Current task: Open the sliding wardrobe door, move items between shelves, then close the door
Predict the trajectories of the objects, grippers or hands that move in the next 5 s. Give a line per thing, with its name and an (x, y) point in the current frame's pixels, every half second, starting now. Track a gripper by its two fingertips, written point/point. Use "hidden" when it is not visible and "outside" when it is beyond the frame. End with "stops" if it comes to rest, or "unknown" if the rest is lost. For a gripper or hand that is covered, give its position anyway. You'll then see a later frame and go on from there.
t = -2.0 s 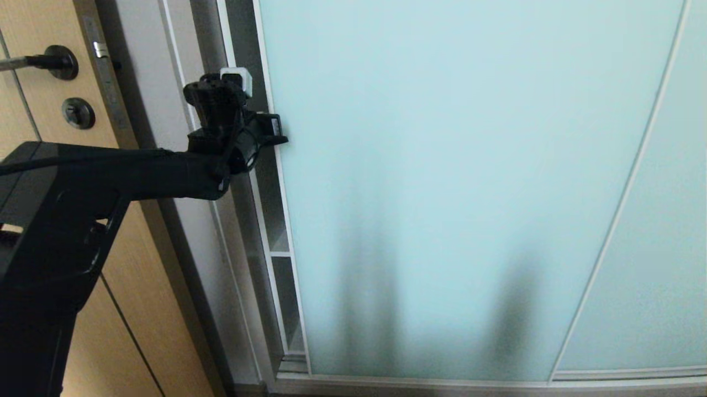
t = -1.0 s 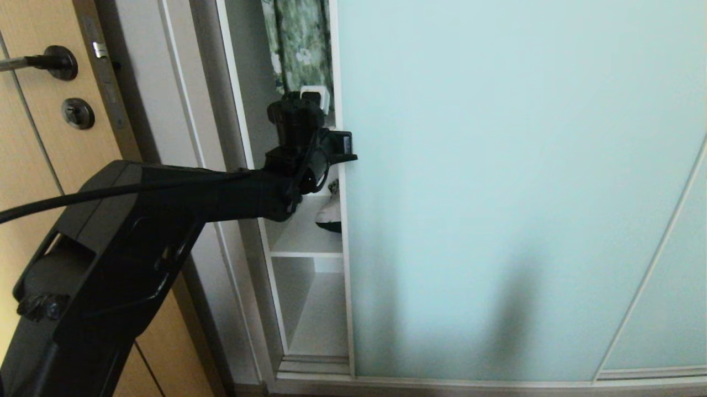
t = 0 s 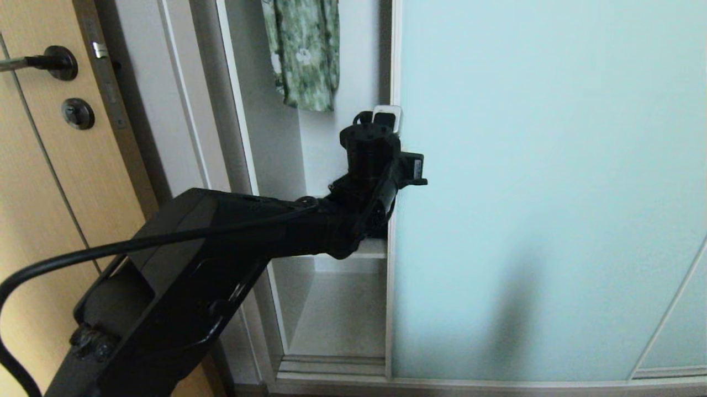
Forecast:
pale blue sliding wardrobe door: (548, 185) (555, 187) (560, 188) stops
robot's left gripper: (396, 143)/(397, 144) (344, 93)/(345, 93) (140, 99)/(141, 99) outside outside outside stops
robot's right gripper: outside outside outside outside outside outside outside outside outside (575, 139)/(575, 139) (464, 126)/(465, 126)

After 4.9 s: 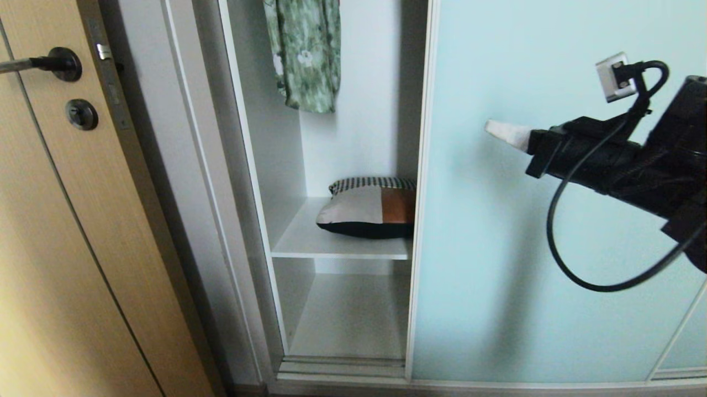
pale blue sliding wardrobe door: (563, 190) (563, 190) (563, 190) (563, 190) (563, 190) (563, 190) (573, 192) (587, 197) (601, 201) (612, 205) (619, 208)
robot's right gripper: (485, 123)/(485, 123) (419, 146)/(419, 146) (407, 157)/(408, 157) (405, 162)/(406, 162) (406, 165)/(407, 165) (418, 167)/(418, 167) (438, 159)/(439, 159) (452, 161)/(453, 161) (466, 135)/(466, 135) (525, 113)/(526, 113) (606, 182)/(607, 182)

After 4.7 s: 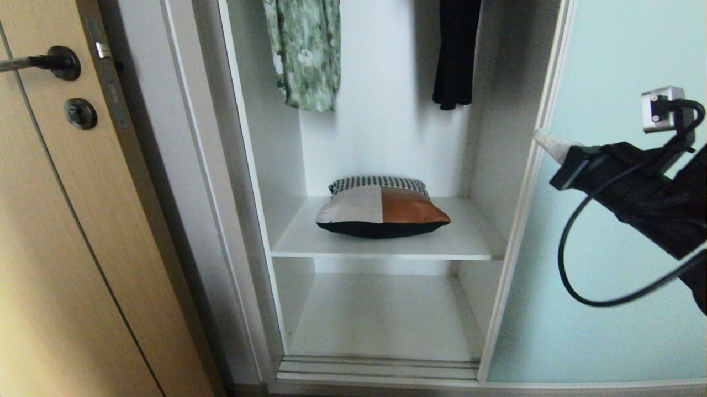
pale blue sliding wardrobe door: (615, 206) (621, 209) (626, 212) (629, 213) (629, 213) (629, 213) (629, 213) (629, 213) (629, 213) (630, 214) (633, 218)
robot's right gripper: (546, 130)/(547, 130) (646, 207)/(647, 207) outside outside outside outside outside stops

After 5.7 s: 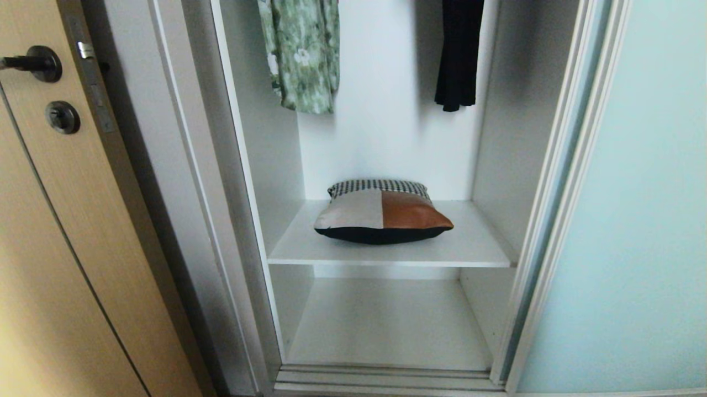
robot's right gripper: outside outside outside outside outside (636, 222)/(637, 222) (503, 207)/(503, 207) (449, 222)/(450, 222) (436, 221)/(454, 231) (429, 212)/(451, 228) (437, 217)/(460, 235)

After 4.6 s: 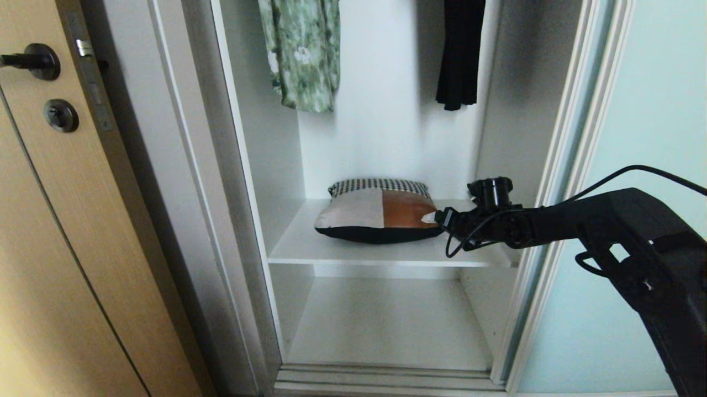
patchwork cushion: (382, 213) (382, 213) (382, 213) (382, 213) (382, 213) (382, 214) (382, 215) (382, 215) (381, 214) (386, 216) (395, 222)
robot's right gripper: (431, 213)/(453, 230) (436, 217)/(459, 234) (433, 214)/(455, 228) (436, 214)/(458, 228) (439, 214)/(460, 229) (439, 215)/(460, 229) (439, 215)/(460, 230) (445, 219)/(458, 227) (451, 223)/(451, 224) (459, 225)/(460, 225) (471, 240)/(471, 241)

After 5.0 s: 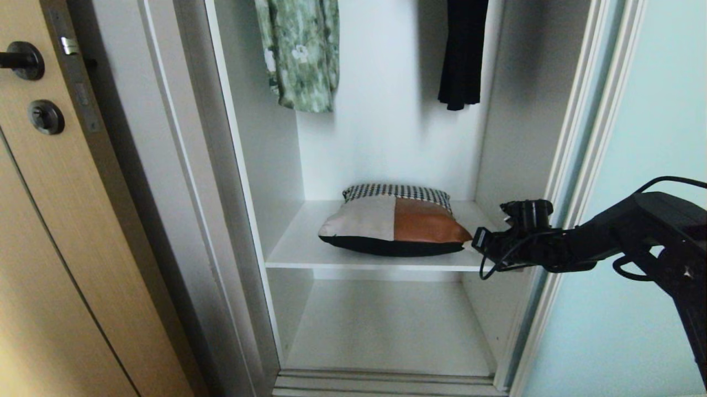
robot's left gripper: outside outside (51, 296)/(53, 296) (229, 203)/(230, 203) (304, 224)/(319, 221) (314, 238)/(341, 228) (309, 250)/(338, 238) (320, 236)/(347, 223) (322, 236)/(349, 226) (325, 233)/(348, 225) (335, 231)/(337, 231)

